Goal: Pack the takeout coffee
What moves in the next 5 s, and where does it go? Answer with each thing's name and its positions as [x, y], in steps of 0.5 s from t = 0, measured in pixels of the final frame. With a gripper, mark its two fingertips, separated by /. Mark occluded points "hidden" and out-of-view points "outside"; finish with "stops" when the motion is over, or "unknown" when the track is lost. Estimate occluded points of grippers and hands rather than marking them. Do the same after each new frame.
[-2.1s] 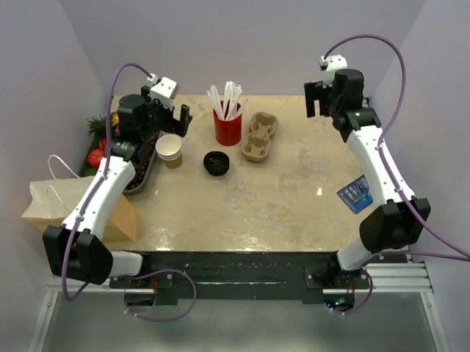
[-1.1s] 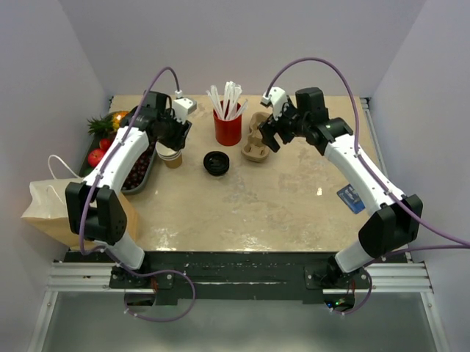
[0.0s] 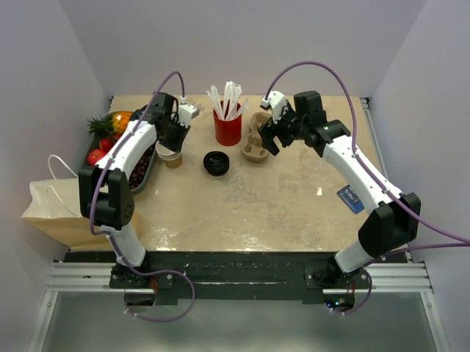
brown paper cup: [169, 149] [168, 148] [177, 141] [188, 132] [222, 185] [236, 195] [238, 190] stops
robot's left gripper: [177, 148]/[180, 150] [177, 148]/[178, 148] [175, 139]/[175, 139] [191, 136]/[192, 136] [225, 196]/[225, 196] [237, 198]/[237, 198] [238, 197]/[238, 198] [238, 197]/[238, 200] [240, 183]/[240, 195] [200, 142]/[206, 155] [196, 150]/[203, 163]
robot's right gripper: [263, 145]/[277, 128] [263, 145]/[278, 128] [261, 146]/[277, 130] [261, 136]/[279, 122] [270, 129]/[290, 117] [272, 131]/[292, 118] [272, 132]/[292, 120] [270, 132]/[290, 119] [268, 128]/[288, 116] [265, 123]/[283, 108] [260, 135]/[277, 119]

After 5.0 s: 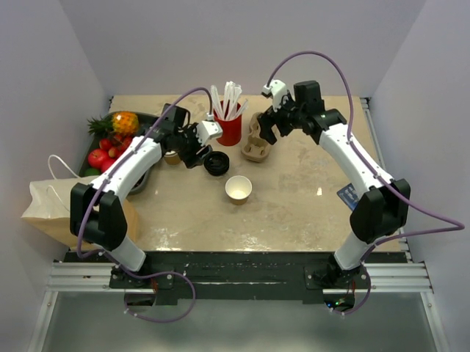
robot's left gripper: [196, 150]/[202, 163] [182, 137]/[191, 151] [179, 144]/[191, 156] [181, 149]/[191, 159] [204, 165]/[208, 173] [211, 166]/[214, 173] [213, 164]/[216, 171] [213, 163]/[216, 170] [213, 163]/[216, 170] [206, 152]/[210, 161] [203, 151]/[211, 163]
robot's right gripper: [260, 136]/[276, 119] [245, 135]/[258, 116] [234, 137]/[246, 118] [234, 136]/[246, 118] [236, 140]/[248, 122] [239, 137]/[253, 119] [240, 137]/[254, 119] [240, 136]/[253, 118] [240, 137]/[253, 119] [239, 135]/[254, 117] [250, 135]/[270, 118]

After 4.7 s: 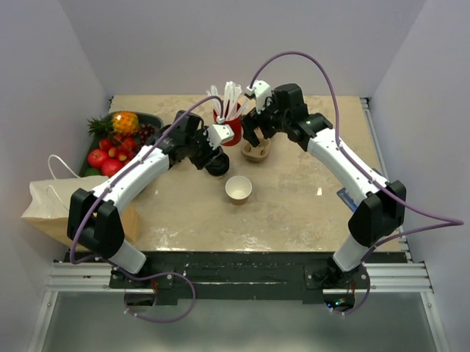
black cup lid: [216, 161] [216, 161] [216, 161] [216, 161] [216, 161] [216, 161] [216, 161] [216, 161] [216, 161] [220, 156] [225, 148]
robot's left gripper: [205, 151]/[211, 162] [195, 150]/[204, 162] [139, 143]/[146, 156] [127, 161]/[133, 174] [159, 174]/[165, 186] [195, 170]/[198, 177] [214, 163]/[216, 171] [219, 163]/[222, 170] [220, 168]/[222, 171] [220, 168]/[221, 170] [226, 155]/[227, 156]
robot's right gripper: [244, 136]/[263, 119] [250, 135]/[269, 118] [244, 141]/[261, 125] [239, 144]/[255, 130] [245, 174]/[249, 160] [249, 175]/[252, 164] [268, 158]/[274, 147] [269, 157]/[275, 147] [268, 157]/[275, 147] [267, 156]/[273, 147] [265, 151]/[271, 140]

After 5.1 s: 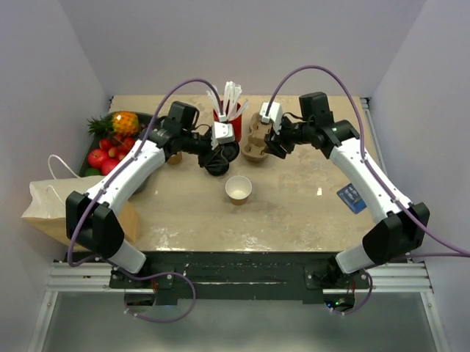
black cup lid: [228, 151] [228, 160] [229, 162] [231, 160] [235, 155] [242, 146] [237, 176] [239, 184] stops
robot's left gripper: [228, 160]/[228, 162] [227, 170]/[227, 172] [229, 170]/[229, 171] [230, 167]/[229, 169] [229, 158]/[229, 167] [212, 149]/[215, 163] [219, 159]/[223, 175] [227, 167]/[231, 181] [229, 172]/[234, 184] [232, 169]/[237, 181] [233, 169]/[237, 181]
robot's right gripper: [263, 151]/[267, 138] [243, 168]/[240, 152] [239, 181]/[233, 167] [234, 176]/[229, 165] [233, 171]/[232, 168] [242, 155]/[242, 153] [238, 176]/[238, 176] [239, 182]/[239, 183] [238, 178]/[239, 179] [240, 175]/[241, 177] [242, 175]/[244, 177]

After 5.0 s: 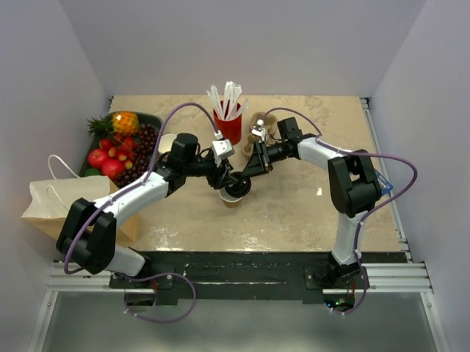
robot's left gripper: [233, 169]/[237, 181] [232, 171]/[237, 182] [229, 172]/[234, 182] [214, 174]/[220, 183] [209, 180]/[216, 188] [208, 183]/[215, 190] [207, 182]/[214, 189] [210, 185]/[217, 192] [209, 193]/[216, 197] [213, 192]/[218, 196] [212, 190]/[218, 193]
robot's right gripper: [242, 175]/[244, 177] [244, 178]/[246, 179] [245, 179]/[248, 180] [244, 180]/[246, 180] [243, 179]/[245, 179] [239, 180]/[242, 179] [236, 181]/[238, 180] [242, 173]/[246, 170] [247, 178]/[253, 176] [244, 184]/[250, 183] [242, 187]/[248, 186]

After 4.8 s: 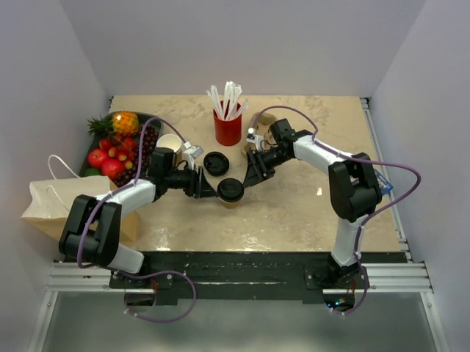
robot's right gripper: [243, 187]/[249, 185] [241, 188]/[247, 187] [241, 187]/[247, 186] [241, 187]/[247, 186] [242, 188]/[247, 186] [240, 184]/[246, 180] [238, 175]/[236, 158] [238, 199]/[228, 181] [237, 195]/[228, 174] [234, 197]/[224, 176] [233, 200]/[225, 182]

